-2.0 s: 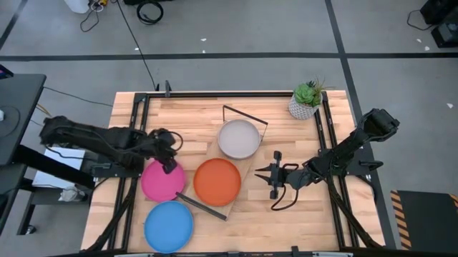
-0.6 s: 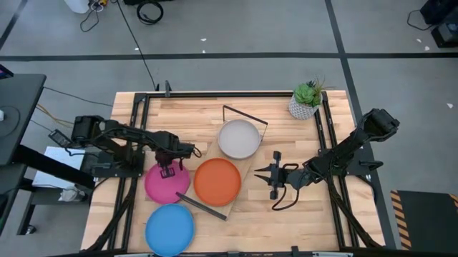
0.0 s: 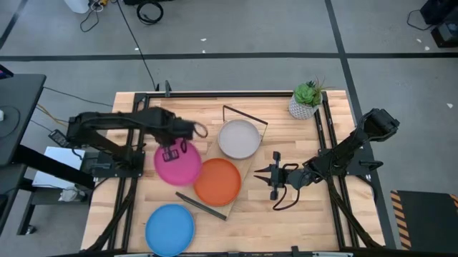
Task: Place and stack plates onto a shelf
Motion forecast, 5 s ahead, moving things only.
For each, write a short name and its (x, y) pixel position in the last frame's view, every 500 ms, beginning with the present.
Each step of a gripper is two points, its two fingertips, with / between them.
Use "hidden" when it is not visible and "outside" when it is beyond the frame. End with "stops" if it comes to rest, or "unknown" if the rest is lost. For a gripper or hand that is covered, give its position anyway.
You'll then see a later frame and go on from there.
pink plate: (178, 162) (208, 163) (214, 175) (217, 182) (217, 182) (217, 182) (217, 182) (217, 182) (217, 182) (217, 182) hidden
blue plate: (170, 230) (170, 230) (170, 230) (170, 230) (170, 230) (170, 230) (171, 229) (170, 234) (206, 221) (220, 179) (220, 176)
robot's left gripper: (170, 141)/(170, 141) (196, 141)/(196, 141) (206, 158)/(207, 159) (221, 179)/(219, 185) (188, 231)/(188, 239) (174, 249)/(177, 255) (180, 246)/(184, 255) (173, 256)/(173, 256) outside (225, 196)/(225, 196) (222, 195)/(222, 196)

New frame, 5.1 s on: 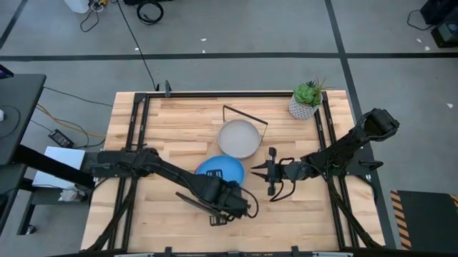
robot's left gripper: (219, 197)/(219, 199) (218, 197)/(217, 204) (218, 185)/(218, 188) (198, 171)/(198, 173) (181, 161)/(182, 163) (174, 150)/(174, 152) (175, 149)/(175, 151) stops
robot's right gripper: (251, 172)/(251, 168) (252, 176)/(252, 172) (252, 180)/(252, 176) (254, 180)/(254, 176) (273, 164)/(272, 160) (289, 144)/(289, 141) (291, 145)/(291, 142) (292, 140)/(292, 137) stops

